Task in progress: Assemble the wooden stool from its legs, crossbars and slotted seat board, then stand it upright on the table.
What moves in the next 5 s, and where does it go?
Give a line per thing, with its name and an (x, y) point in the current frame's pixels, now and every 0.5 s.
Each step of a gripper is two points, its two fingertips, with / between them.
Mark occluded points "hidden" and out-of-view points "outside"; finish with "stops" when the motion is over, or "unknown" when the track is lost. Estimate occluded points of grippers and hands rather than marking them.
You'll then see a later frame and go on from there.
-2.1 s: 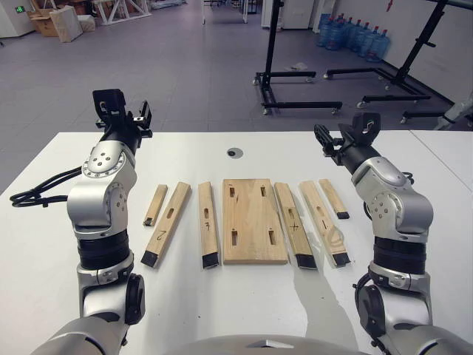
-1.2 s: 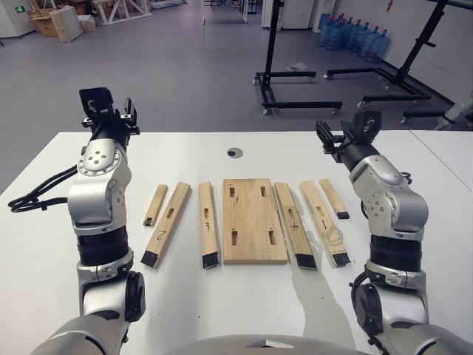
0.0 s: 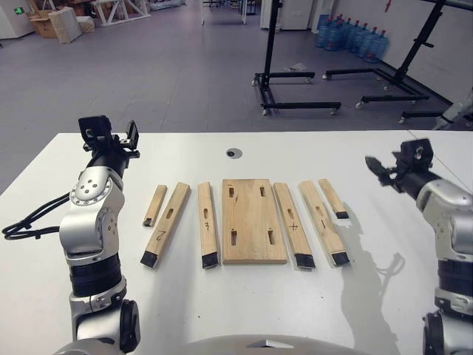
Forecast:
short wooden crossbar: (334, 198) (334, 198) (334, 198) (341, 160) (307, 132) (236, 127) (222, 138) (221, 138) (196, 145) (155, 165) (155, 184)
left gripper: (103, 122)/(133, 121) (113, 122)/(142, 121) (117, 123)/(145, 122) (147, 118)/(168, 113) (185, 117)/(199, 110) (216, 121)/(225, 116) (219, 118)/(230, 113) (220, 120)/(226, 117) (192, 128)/(198, 125) (150, 149)/(158, 145) (151, 168)/(160, 165)
right gripper: (366, 157)/(394, 152) (337, 194)/(359, 189) (328, 204)/(345, 200) (339, 170)/(352, 167) (306, 146)/(319, 140) (239, 144)/(252, 135) (227, 156)/(238, 146) (226, 157)/(238, 146) (241, 160)/(256, 148) (261, 163)/(283, 149) (260, 161)/(282, 150)

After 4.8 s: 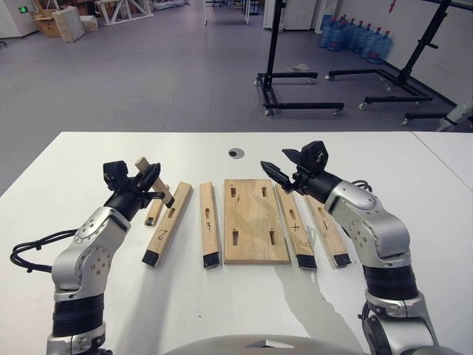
short wooden crossbar: (155, 182) (156, 186) (157, 190) (157, 194) (159, 195) (160, 197) stops
left gripper: (151, 166)/(160, 163) (151, 170)/(160, 168) (152, 174)/(160, 172) (152, 178)/(160, 176) (156, 180)/(164, 179) (159, 183)/(167, 181) (156, 173)/(166, 172) (154, 163)/(166, 163) (154, 120)/(168, 123) (162, 141)/(175, 143) (45, 52)/(64, 51)
right gripper: (260, 161)/(282, 150) (259, 162)/(281, 150) (259, 162)/(280, 151) (258, 163)/(279, 151) (257, 163)/(279, 151) (256, 164)/(278, 152) (256, 165)/(278, 153) (256, 166)/(278, 154) (256, 165)/(277, 152) (257, 164)/(278, 152) (276, 163)/(299, 153)

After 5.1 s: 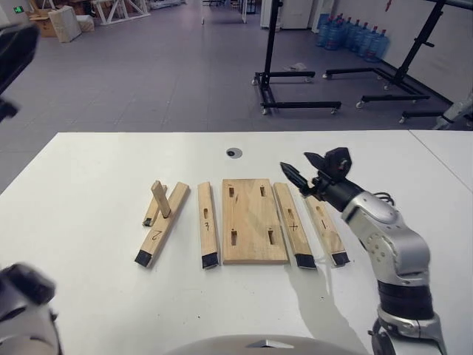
short wooden crossbar: (161, 199) (164, 198) (164, 198) (164, 198) (163, 198) (163, 183) (175, 114) (187, 61) (199, 72) (210, 83) (220, 92)
wooden leg marked 2: (163, 225) (166, 224) (166, 224) (166, 224) (165, 224) (171, 210) (207, 138) (237, 83) (247, 94) (258, 105) (267, 114)
left gripper: (15, 28)/(35, 27) (131, 209)/(141, 212) (144, 226)/(165, 232) (150, 226)/(175, 236) (149, 230)/(171, 237) (157, 220)/(173, 225) (192, 165)/(206, 165) (221, 122)/(233, 120) (230, 132)/(242, 130) (239, 141)/(251, 140) (247, 149)/(259, 149)
right gripper: (280, 163)/(304, 153) (288, 166)/(313, 158) (280, 168)/(304, 160) (276, 169)/(300, 161) (276, 167)/(299, 158) (281, 153)/(301, 147) (305, 89)/(311, 97) (321, 39)/(315, 58) (303, 45)/(295, 67) (284, 52)/(276, 76) (269, 57)/(260, 83)

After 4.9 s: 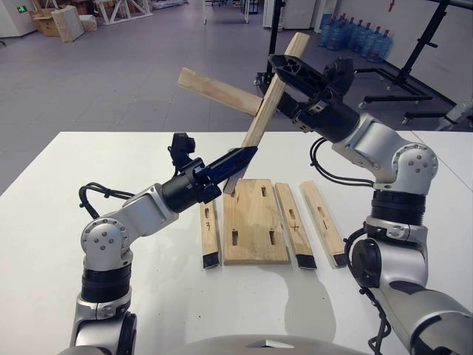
short wooden crossbar: (220, 92) (223, 94) (225, 93) (230, 97) (269, 98) (269, 129) (263, 139) (256, 150) (250, 160) (250, 149) (250, 157)
wooden leg marked 2: (266, 113) (271, 115) (273, 115) (277, 116) (311, 106) (302, 134) (296, 143) (290, 153) (285, 163) (285, 151) (284, 160)
left gripper: (246, 148)/(258, 148) (249, 151)/(261, 151) (251, 152)/(263, 152) (241, 149)/(259, 149) (206, 149)/(225, 146) (205, 163)/(230, 166) (208, 166)/(233, 170) (211, 170)/(236, 174) (214, 174)/(239, 178) stops
right gripper: (269, 57)/(260, 84) (270, 55)/(259, 83) (263, 71)/(257, 80) (265, 75)/(262, 85) (293, 83)/(298, 92) (284, 124)/(291, 115) (277, 137)/(284, 126) (270, 151)/(276, 137) (263, 165)/(268, 148) (263, 153)/(269, 135) (263, 161)/(268, 145)

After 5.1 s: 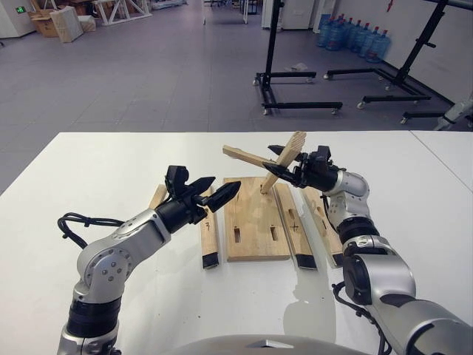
short wooden crossbar: (250, 158) (251, 158) (253, 152) (251, 155) (250, 158) (249, 161) (256, 147) (253, 159) (252, 165) (250, 166) (247, 166)
wooden leg marked 2: (284, 162) (285, 161) (287, 157) (285, 160) (286, 164) (287, 167) (297, 150) (293, 161) (290, 167) (288, 167) (285, 167)
slotted wooden seat board: (253, 218) (253, 218) (253, 218) (253, 218) (251, 223) (249, 227) stops
left gripper: (216, 177)/(241, 182) (219, 177)/(244, 183) (219, 177)/(244, 183) (220, 177)/(245, 182) (221, 177)/(246, 182) (223, 178)/(248, 183) (223, 178)/(249, 182) stops
right gripper: (262, 163)/(268, 146) (265, 162)/(271, 146) (266, 157)/(272, 141) (264, 160)/(270, 144) (264, 164)/(270, 147) (264, 167)/(270, 150) (276, 151)/(280, 134) (272, 162)/(275, 146) (269, 167)/(272, 152) (267, 168)/(269, 152) (264, 169)/(266, 152)

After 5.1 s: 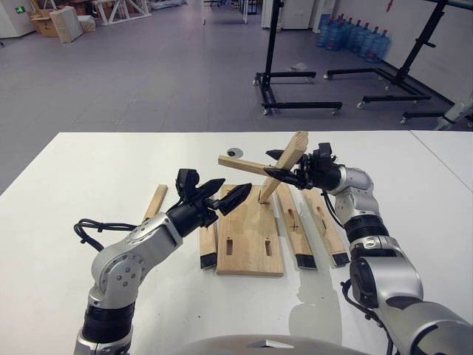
short wooden crossbar: (246, 166) (248, 168) (246, 168) (245, 163) (243, 163) (241, 162) (240, 161) (242, 159) stops
wooden leg marked 2: (285, 167) (286, 168) (281, 168) (276, 164) (274, 165) (272, 165) (270, 165) (273, 163) stops
slotted wooden seat board: (248, 229) (248, 229) (244, 230) (238, 228) (234, 227) (229, 226) (225, 224) (227, 223) stops
wooden leg marked 3: (207, 226) (207, 226) (203, 225) (198, 224) (195, 224) (191, 222) (188, 221) stops
left gripper: (225, 179)/(252, 184) (227, 181)/(253, 186) (228, 182)/(255, 187) (227, 182)/(254, 187) (227, 182)/(253, 187) (227, 182)/(253, 187) (227, 182)/(253, 187) (221, 179)/(247, 183) (213, 175)/(239, 178) (96, 140)/(132, 129) (87, 139)/(122, 126)
right gripper: (263, 169)/(265, 152) (265, 170)/(267, 154) (261, 167)/(264, 154) (258, 159)/(261, 149) (256, 164)/(260, 154) (254, 173)/(260, 162) (252, 182)/(260, 171) (265, 178)/(275, 165) (282, 170)/(294, 155) (312, 203)/(339, 195) (318, 224)/(345, 218)

